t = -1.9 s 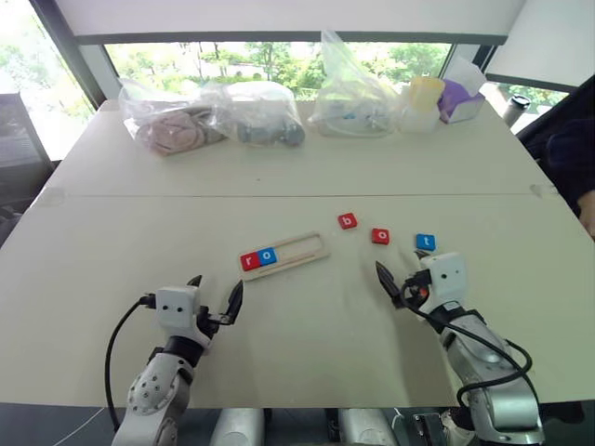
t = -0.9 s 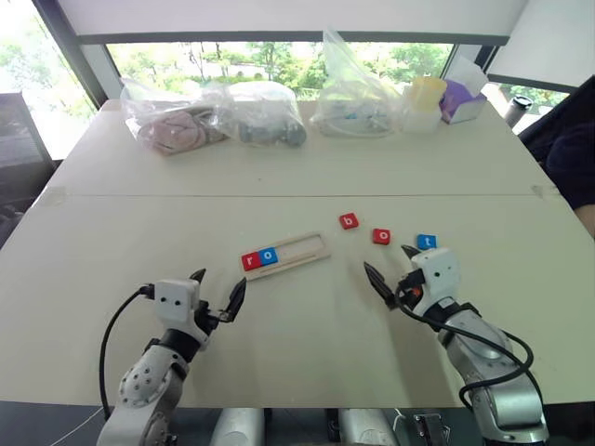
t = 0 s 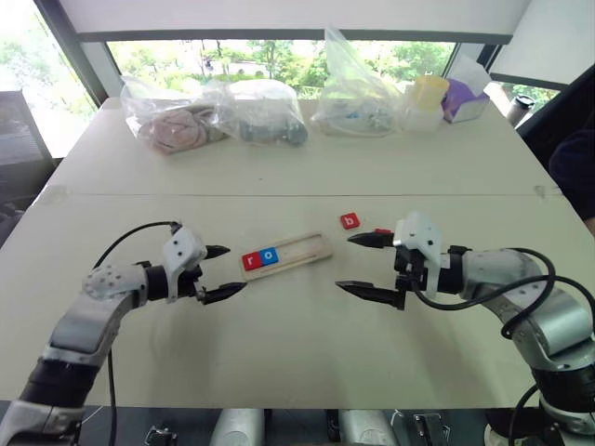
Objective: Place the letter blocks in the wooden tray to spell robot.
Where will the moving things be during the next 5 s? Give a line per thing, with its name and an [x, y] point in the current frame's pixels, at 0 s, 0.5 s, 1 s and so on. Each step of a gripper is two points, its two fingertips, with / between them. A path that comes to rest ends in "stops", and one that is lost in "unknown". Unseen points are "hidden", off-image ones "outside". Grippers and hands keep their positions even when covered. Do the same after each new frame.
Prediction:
wooden tray: [284, 256] [284, 256] [284, 256] [286, 256] [286, 256] [291, 257] [300, 271] [312, 293] [322, 311] [319, 311] [307, 311]
red letter r block: [250, 261] [250, 261] [250, 261] [251, 261] [252, 261] [258, 263] [266, 275] [275, 293] [283, 308] [281, 308] [269, 312]
blue letter o block: [267, 256] [267, 256] [267, 256] [269, 256] [270, 256] [274, 257] [284, 270] [294, 290] [304, 307] [301, 308] [289, 309]
red letter b block: [349, 221] [349, 221] [349, 221] [349, 221] [349, 221] [354, 223] [355, 223] [355, 223] [355, 223] [350, 222] [336, 220]
blue letter t block: hidden [426, 242] [428, 243] [429, 243] [429, 243] [433, 246] [434, 246] [434, 246] [434, 246] [429, 244] [412, 239]
left gripper: [231, 250]/[247, 282] [238, 245]/[252, 276] [244, 246]/[256, 277] [247, 247]/[258, 279] [249, 249]/[258, 283] [254, 251]/[262, 284] [262, 263]/[268, 295] [274, 279]/[276, 316] [283, 292]/[282, 332] [280, 289]/[278, 334] [239, 309]/[240, 358]
right gripper: [347, 239]/[335, 282] [344, 246]/[332, 289] [343, 248]/[330, 291] [343, 249]/[330, 292] [342, 249]/[329, 292] [341, 251]/[327, 295] [341, 249]/[327, 294] [341, 247]/[328, 292] [342, 245]/[328, 291] [342, 241]/[327, 284] [347, 213]/[320, 239]

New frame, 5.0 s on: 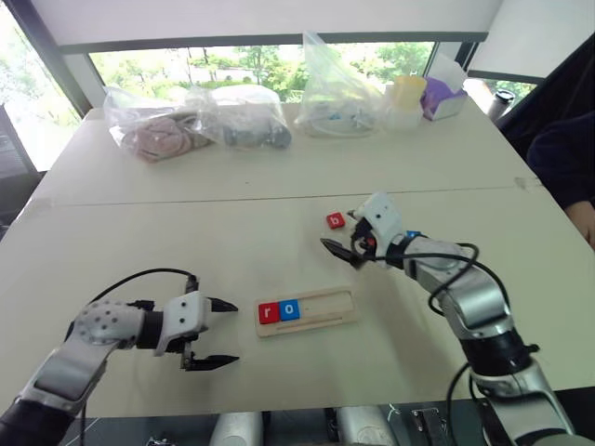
red letter b block: [336, 220] [337, 219] [338, 219] [366, 235] [392, 271] [394, 280] [399, 282] [382, 285] [360, 289] [337, 293] [325, 304]
blue letter t block: [412, 239] hidden hidden hidden [416, 239] [416, 239] hidden hidden hidden [425, 242] [425, 242]
left gripper: [239, 309]/[240, 358] [228, 290]/[237, 335] [217, 271]/[234, 312] [225, 254]/[244, 296] [242, 246]/[258, 292] [250, 250]/[263, 295] [245, 257]/[260, 302] [243, 260]/[258, 306] [242, 262]/[257, 308] stops
right gripper: [347, 213]/[320, 239] [344, 212]/[324, 231] [342, 212]/[329, 223] [369, 227]/[357, 236] [395, 262]/[382, 274] [392, 237]/[375, 269] [387, 251]/[394, 290] [372, 264]/[382, 298] [353, 273]/[360, 301] [334, 282]/[337, 305] [323, 293]/[325, 316]

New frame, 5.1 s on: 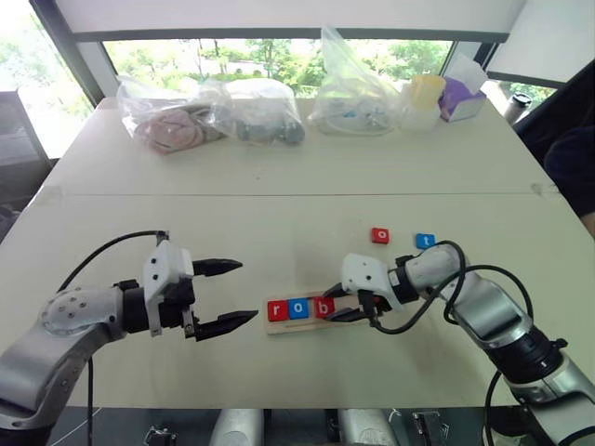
red letter o block: [380, 236] [380, 236] [380, 236] hidden [382, 236] [385, 237] [400, 257] [413, 286] stops
left gripper: [244, 265]/[258, 311] [244, 265]/[260, 312] [244, 265]/[261, 311] [248, 264]/[265, 310] [256, 261]/[271, 307] [263, 257]/[276, 305] [274, 255]/[286, 300] [281, 256]/[292, 302] [272, 255]/[286, 299] [256, 257]/[272, 300] [251, 256]/[269, 300]
right gripper: [322, 295]/[324, 319] [317, 295]/[318, 320] [318, 265]/[317, 304] [346, 224]/[332, 254] [379, 218]/[359, 234] [386, 225]/[372, 239] [402, 248]/[391, 262] [414, 276]/[398, 297] [410, 274]/[394, 305] [403, 263]/[406, 302] [405, 276]/[407, 297]

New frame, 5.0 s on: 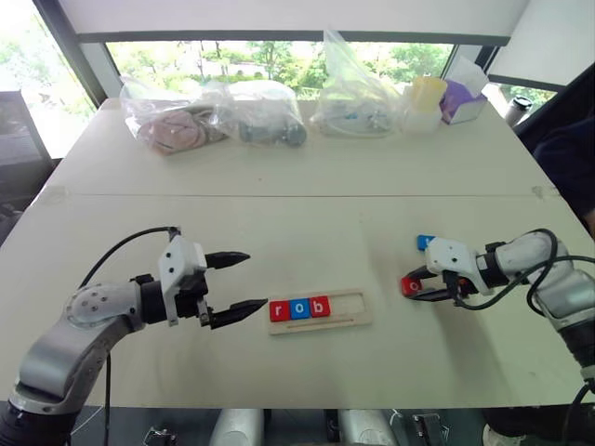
red letter o block: [411, 286] [359, 306] [339, 302] stops
blue letter t block: [426, 242] [426, 242] [426, 242] [426, 242] [426, 242] [426, 242] [424, 248] [415, 273] [407, 294] stops
left gripper: [251, 256]/[269, 300] [255, 253]/[271, 296] [258, 265]/[272, 310] [258, 265]/[274, 311] [262, 264]/[277, 310] [268, 262]/[282, 308] [272, 259]/[285, 304] [273, 259]/[286, 304] [275, 258]/[287, 304] [272, 258]/[286, 303] [268, 258]/[284, 302]
right gripper: [405, 276]/[407, 297] [353, 295]/[357, 319] [334, 291]/[337, 314] [333, 292]/[336, 315] [345, 261]/[344, 301] [421, 220]/[398, 235] [428, 234]/[406, 247] [420, 261]/[402, 275] [414, 280]/[390, 298] [408, 279]/[398, 301] [402, 279]/[406, 303]

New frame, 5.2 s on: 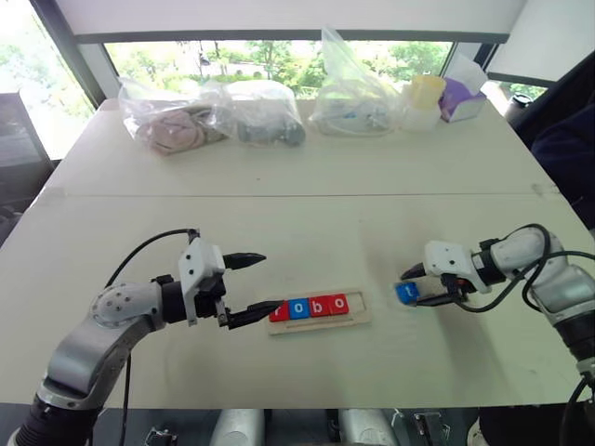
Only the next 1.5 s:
blue letter t block: [407, 293] [391, 293] [370, 298] [357, 301]
right gripper: [400, 279]/[409, 304] [386, 283]/[391, 305] [365, 287]/[370, 310] [351, 290]/[356, 313]

